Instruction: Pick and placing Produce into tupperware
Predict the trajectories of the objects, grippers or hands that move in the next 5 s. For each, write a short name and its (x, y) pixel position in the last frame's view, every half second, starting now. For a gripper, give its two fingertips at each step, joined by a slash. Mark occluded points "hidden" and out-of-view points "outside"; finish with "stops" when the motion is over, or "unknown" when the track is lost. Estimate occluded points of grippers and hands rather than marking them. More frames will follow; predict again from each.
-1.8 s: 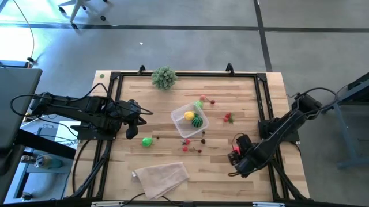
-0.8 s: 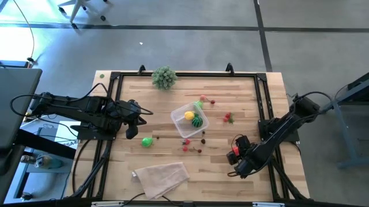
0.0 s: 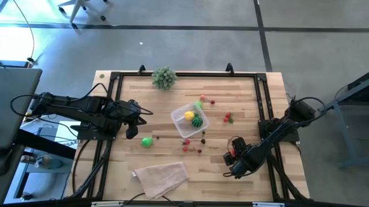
red apple: (236, 151) (236, 151) (235, 151) (235, 151) (225, 145) (202, 126) (186, 117) (185, 122) (187, 124) stops
robot's right gripper: (229, 154)/(241, 150) (230, 153)/(241, 150) (231, 153)/(240, 150) (231, 152)/(239, 149) (225, 148)/(232, 144) (202, 127)/(209, 120) (183, 120)/(187, 113) (185, 126)/(189, 118) stops

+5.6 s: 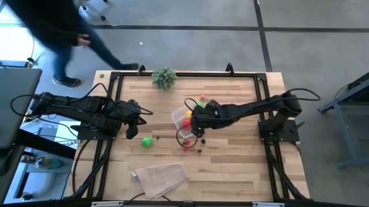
robot's right gripper: (196, 121)/(203, 111) (206, 125)/(215, 116) (216, 120)/(226, 115) (214, 106)/(222, 98) (212, 100)/(217, 93) (213, 104)/(216, 98) (212, 105)/(215, 99) (211, 107)/(214, 100) (211, 106)/(213, 101) stops

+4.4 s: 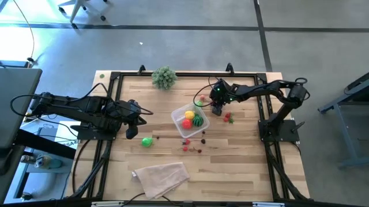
dark red cherry: (213, 103) (213, 101) (213, 96) (204, 101) (199, 107) (197, 111) hidden hidden hidden hidden hidden
robot's right gripper: (211, 105)/(212, 102) (212, 104)/(213, 102) (212, 97)/(213, 95) (202, 102)/(203, 100) (195, 110)/(195, 107) (195, 113)/(195, 111) (195, 113)/(195, 111) (195, 114)/(196, 109) (188, 119)/(188, 114) (186, 127)/(186, 122) (184, 131)/(183, 126)

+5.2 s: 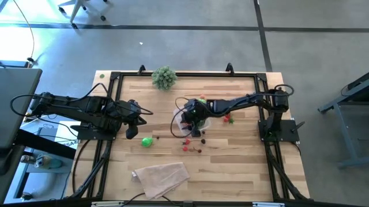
light green pear: (202, 103) (202, 103) (202, 103) (202, 103) (202, 103) (202, 103) (201, 104) (200, 104) (199, 103) (198, 101) (197, 97)
robot's right gripper: (182, 128)/(181, 123) (184, 108)/(184, 103) (202, 100)/(202, 95) (205, 102)/(206, 98) (205, 106)/(206, 99) (202, 108)/(204, 101) (201, 108)/(202, 101) (200, 109)/(201, 102) (199, 108)/(200, 102) (198, 105)/(199, 100) (198, 101)/(199, 95)

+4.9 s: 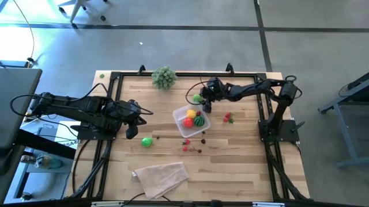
light green pear: (197, 98) (196, 91) (196, 94) (194, 110) stops
robot's right gripper: (198, 102)/(199, 97) (197, 95)/(199, 89) (198, 99)/(199, 92) (197, 113)/(197, 107) (196, 114)/(197, 108) (197, 114)/(198, 108) (197, 114)/(197, 107) (199, 102)/(200, 94) (209, 93)/(212, 86) (205, 99)/(207, 93) (205, 101)/(206, 94)

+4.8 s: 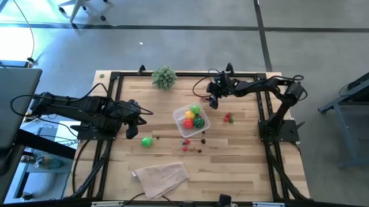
pink cherry: (202, 98) (202, 98) (202, 98) (202, 98) (202, 98) (202, 97) (201, 92) (198, 94) (191, 107) (188, 112) (186, 115)
robot's right gripper: (205, 100)/(206, 93) (203, 101)/(205, 94) (202, 102)/(203, 95) (202, 100)/(203, 95) (202, 100)/(203, 97) (202, 99)/(202, 96) (201, 95)/(202, 92) (200, 92)/(200, 89) (193, 110)/(193, 107) (186, 117)/(186, 114) (186, 119)/(185, 116)

